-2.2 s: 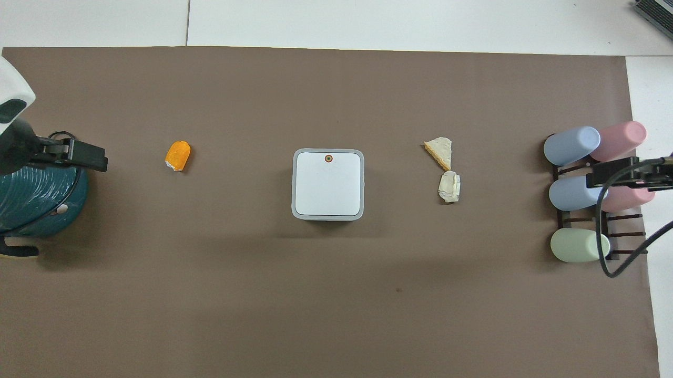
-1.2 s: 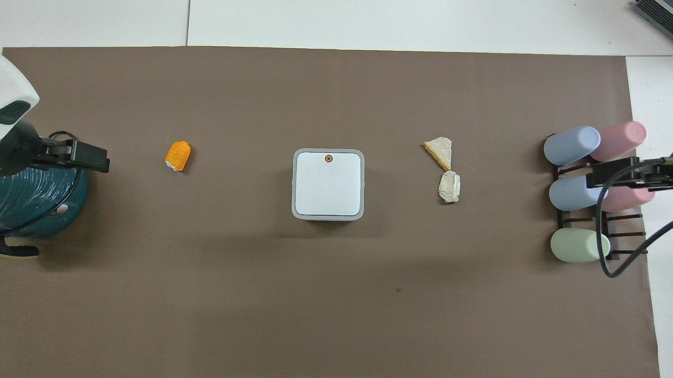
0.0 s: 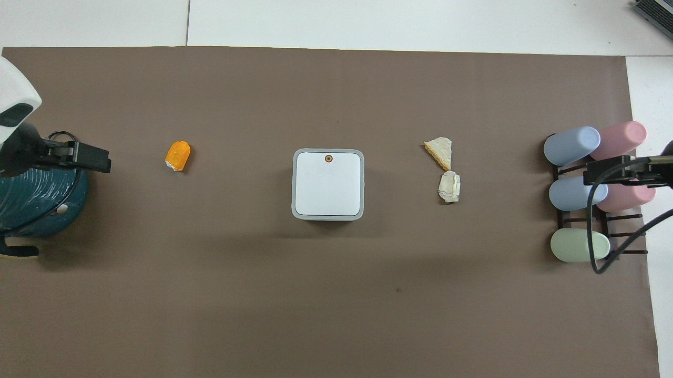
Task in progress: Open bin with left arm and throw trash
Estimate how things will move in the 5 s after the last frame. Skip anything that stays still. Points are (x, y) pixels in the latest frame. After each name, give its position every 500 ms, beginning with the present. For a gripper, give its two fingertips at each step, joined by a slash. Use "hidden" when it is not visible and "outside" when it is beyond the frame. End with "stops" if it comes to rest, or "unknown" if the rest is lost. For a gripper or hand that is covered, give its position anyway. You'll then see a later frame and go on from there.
pale bread chunk: (449, 187) (449, 187) (449, 187) (449, 187) (449, 187) (449, 187) (449, 187) (449, 187) (449, 187) (449, 187) (441, 174)
robot's left gripper: (105, 165)/(49, 164) (154, 166)/(113, 165) (213, 160)/(213, 160) (271, 147)/(270, 148) (308, 153)/(308, 153) (326, 157)/(326, 157) (328, 157)/(328, 157) (318, 155)/(318, 155) (256, 137)/(256, 137) (167, 109)/(164, 109) (155, 122)/(118, 122)
robot's right gripper: (650, 180)/(589, 178) (649, 181)/(589, 179) (649, 181)/(589, 179) (649, 181)/(588, 179) (649, 181)/(588, 179) (648, 181)/(588, 179) (616, 171)/(560, 170) (514, 156)/(469, 158) (480, 162)/(443, 165) (457, 180)/(442, 182) (452, 172)/(450, 172)

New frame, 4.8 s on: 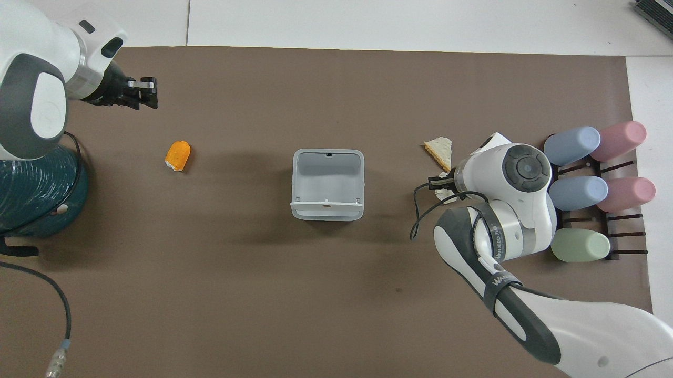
orange food scrap: (178, 155) (178, 155) (178, 155) (178, 155) (181, 155) (176, 130) (205, 128) (303, 166) (312, 201) stops
pale bread chunk: (448, 187) (431, 157) (385, 155) (362, 164) (334, 176) (313, 174) stops
robot's left gripper: (149, 108)/(125, 109) (173, 130)/(134, 128) (191, 143)/(155, 140) (196, 154)/(172, 151) (191, 151)/(176, 149) (189, 127)/(172, 124) (280, 141)/(262, 141) (321, 158)/(299, 158) (338, 161)/(295, 161) (253, 130)/(206, 134) (119, 136)/(60, 137)
robot's right gripper: (448, 182)/(446, 182) (453, 146)/(451, 146) (394, 142)/(392, 142) (347, 162)/(345, 162) (335, 174)/(327, 174) (352, 171)/(313, 170) (427, 127)/(385, 121) (472, 134)/(435, 145) (464, 147)/(434, 166) (457, 148)/(431, 167) (445, 154)/(435, 160)

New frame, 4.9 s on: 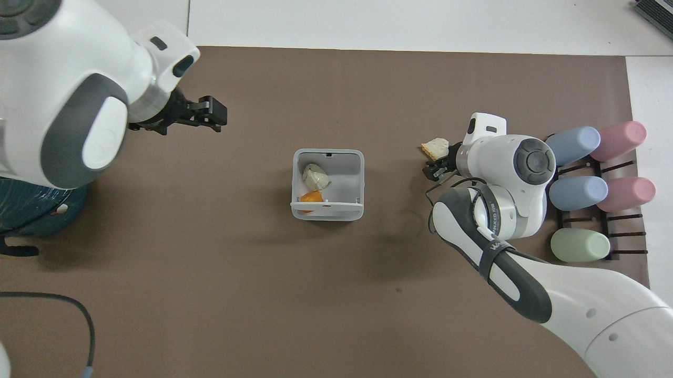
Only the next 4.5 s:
triangular bread piece with crust: (436, 153) (432, 151) (419, 144) (377, 147) (331, 172) (332, 189) stops
robot's left gripper: (136, 128)/(80, 130) (95, 164)/(36, 164) (110, 168)/(55, 167) stops
robot's right gripper: (445, 153)/(435, 160) (444, 152)/(439, 154) (424, 143)/(418, 145) (357, 166)/(351, 167) (341, 175)/(335, 176) (351, 175)/(317, 182) (385, 148)/(344, 154) (496, 114)/(451, 113) (595, 139)/(542, 136) (662, 180)/(600, 178)

